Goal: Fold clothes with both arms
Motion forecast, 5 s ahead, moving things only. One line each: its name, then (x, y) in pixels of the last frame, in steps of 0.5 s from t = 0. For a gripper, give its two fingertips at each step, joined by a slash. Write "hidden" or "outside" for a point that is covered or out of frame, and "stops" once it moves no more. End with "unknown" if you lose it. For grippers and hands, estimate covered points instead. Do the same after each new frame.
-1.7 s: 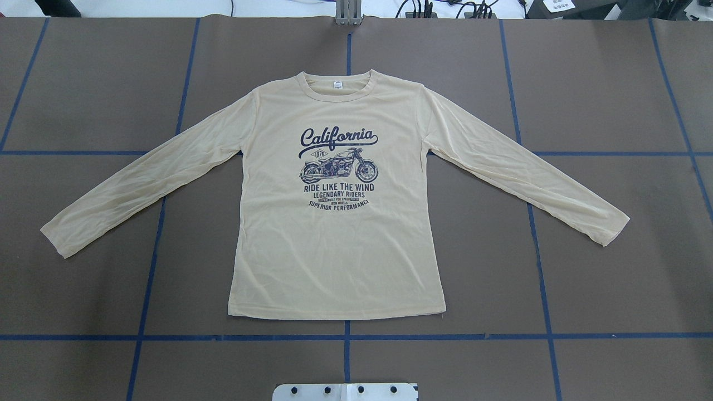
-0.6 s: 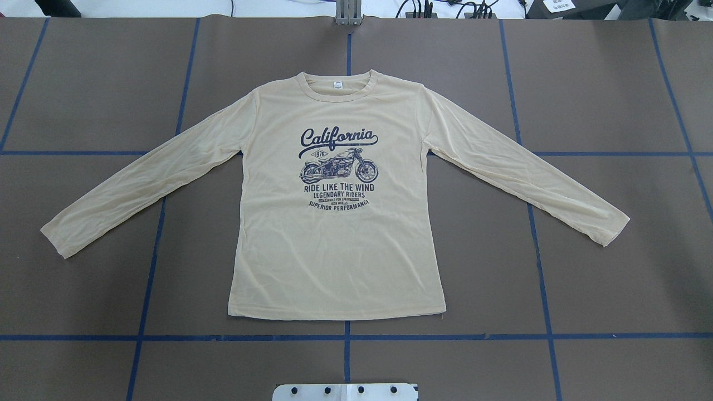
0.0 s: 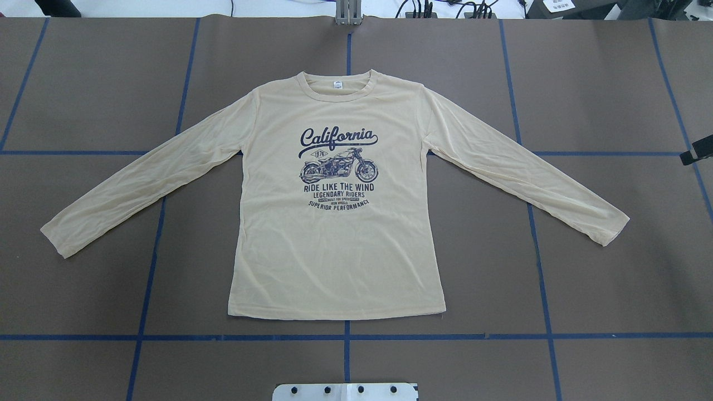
cream long-sleeve shirt: (335, 189) (335, 189) (335, 189) (335, 189) (335, 189) (335, 189) (335, 189) (335, 189) (334, 188) (330, 186) (321, 186)
robot's right gripper: (686, 159)/outside (632, 195)/(669, 188) (613, 212)/(650, 203) (606, 220)/(642, 211) (606, 226)/(641, 217) (608, 229)/(642, 221) (610, 228)/(629, 223) (610, 221)/(611, 221) (597, 204)/(598, 204) (558, 156)/(558, 156) (475, 109)/(476, 109)

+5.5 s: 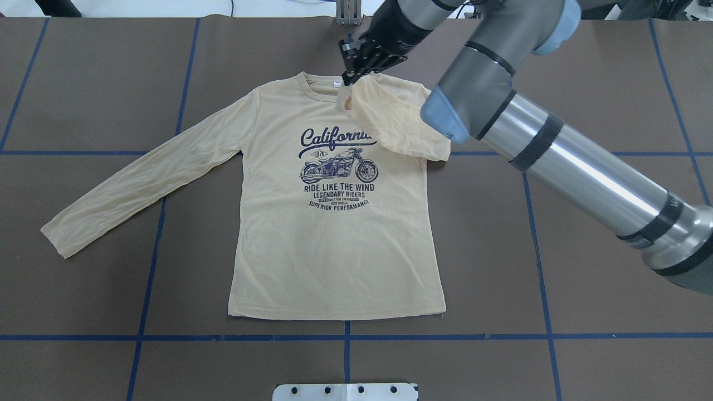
robot's left gripper: outside outside outside outside outside outside outside/(37, 156) (32, 215)/(73, 205) (33, 229)/(74, 220) (37, 232)/(73, 225) (42, 233)/(66, 228)
robot's right gripper: (346, 82)/(347, 82) (291, 92)/(292, 92) (283, 107)/(284, 107) (264, 105)/(266, 104) (242, 103)/(279, 100) (271, 106)/(315, 107) (364, 131)/(409, 130) (451, 141)/(498, 134) (469, 144)/(515, 136) stops

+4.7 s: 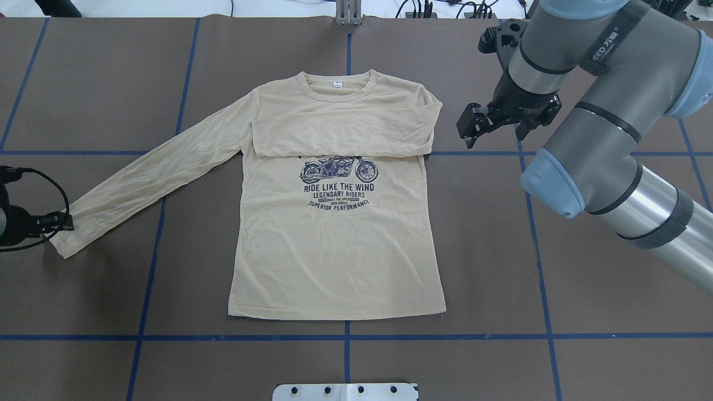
cream long-sleeve shirt: (304, 194) (303, 195) (304, 195) (308, 194) (317, 192) (326, 194) (334, 196) stops
robot's left gripper: (38, 233)/(71, 226) (48, 232)/(62, 229) (61, 230)/(63, 230) (80, 214)/(81, 213) (152, 126)/(154, 126) (273, 56)/(275, 55) (362, 112)/(364, 110) (380, 137)/(381, 136) (403, 161)/(408, 158) (386, 168)/(415, 147) (333, 173)/(370, 149)
robot's right gripper: (469, 144)/(516, 137) (469, 144)/(516, 137) (474, 146)/(520, 139) (500, 159)/(547, 152) (528, 175)/(576, 168) (540, 180)/(588, 172) (541, 180)/(588, 173) (539, 180)/(586, 173) (537, 180)/(584, 173) (526, 175)/(571, 168) (472, 194)/(516, 195)

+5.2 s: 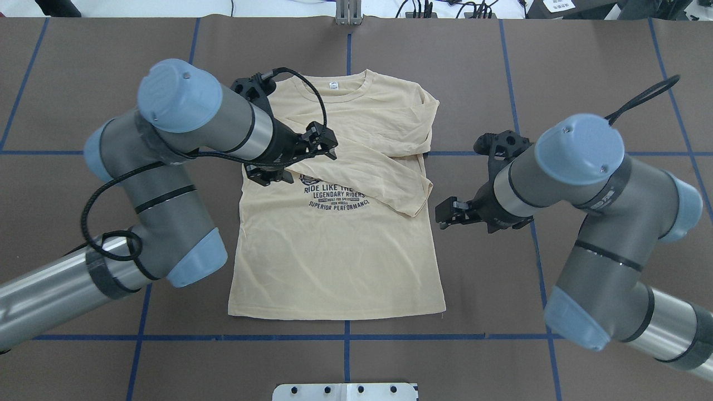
robot's left gripper: (294, 177)/(333, 156) (242, 186)/(284, 168) (239, 188)/(281, 170) (239, 188)/(281, 170) (238, 188)/(280, 170) (221, 202)/(262, 184) (215, 262)/(257, 247) (221, 303)/(260, 290) (223, 317)/(254, 307) (223, 316)/(249, 308) (222, 313)/(246, 305)
robot's right gripper: (444, 224)/(488, 227) (416, 283)/(459, 285) (416, 302)/(458, 302) (423, 306)/(452, 306) (434, 304)/(439, 304) (435, 301)/(436, 301) (430, 299)/(431, 299) stops

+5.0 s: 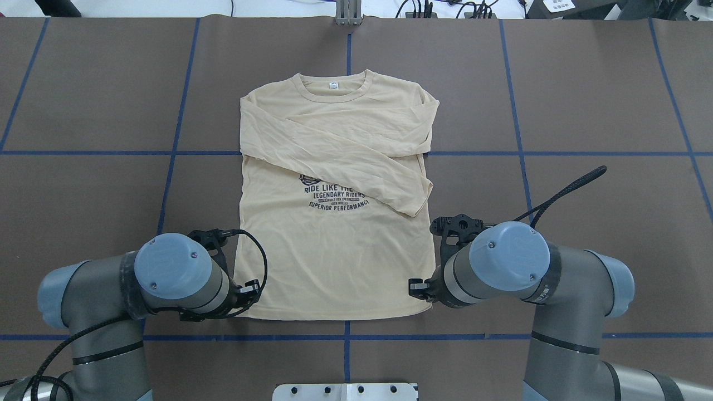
cream long-sleeve shirt: (338, 197) (338, 197) (338, 197) (338, 197) (338, 197) (338, 199) (343, 220) (348, 232) (347, 207) (344, 181) (340, 169)
robot's left gripper: (222, 313)/(247, 305) (221, 313)/(244, 305) (222, 315)/(244, 308) (228, 315)/(243, 311) (237, 312)/(238, 312) (230, 306)/(231, 306) (223, 332)/(224, 332) (232, 366)/(233, 365) (231, 295)/(231, 294) (228, 196)/(228, 196) (207, 129)/(208, 129)
robot's right gripper: (430, 297)/(430, 297) (431, 296)/(432, 296) (432, 296)/(433, 296) (433, 295)/(434, 295) (434, 293)/(435, 293) (444, 297)/(445, 297) (465, 325)/(466, 325) (471, 338)/(472, 338) (470, 262)/(471, 262) (453, 171)/(454, 171) (444, 123)/(445, 123)

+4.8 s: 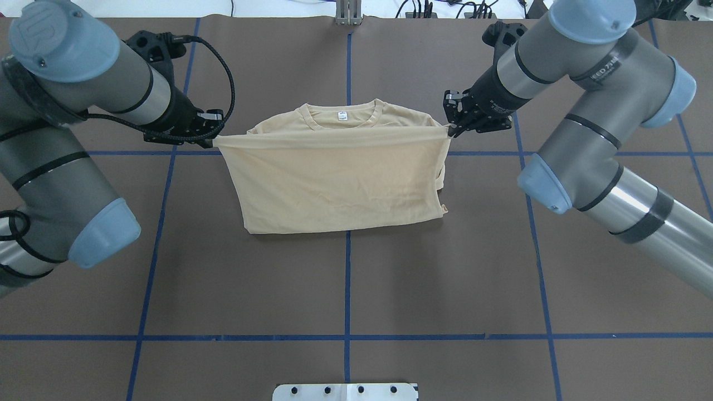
robot's left gripper: (211, 146)/(212, 146) (215, 120)/(216, 119) (225, 125)/(226, 125) (244, 131)/(245, 131) (251, 133)/(251, 132) (243, 127)/(245, 126) (211, 118)/(247, 110) (201, 113)/(242, 104) stops
robot's right gripper: (451, 135)/(452, 136) (436, 110)/(436, 111) (433, 96)/(434, 97) (432, 100)/(433, 100) (425, 111)/(426, 111) (427, 110)/(429, 111) (416, 103)/(445, 113) (413, 147)/(449, 158) (420, 177)/(456, 187) (420, 192)/(452, 200) (415, 205)/(445, 211)

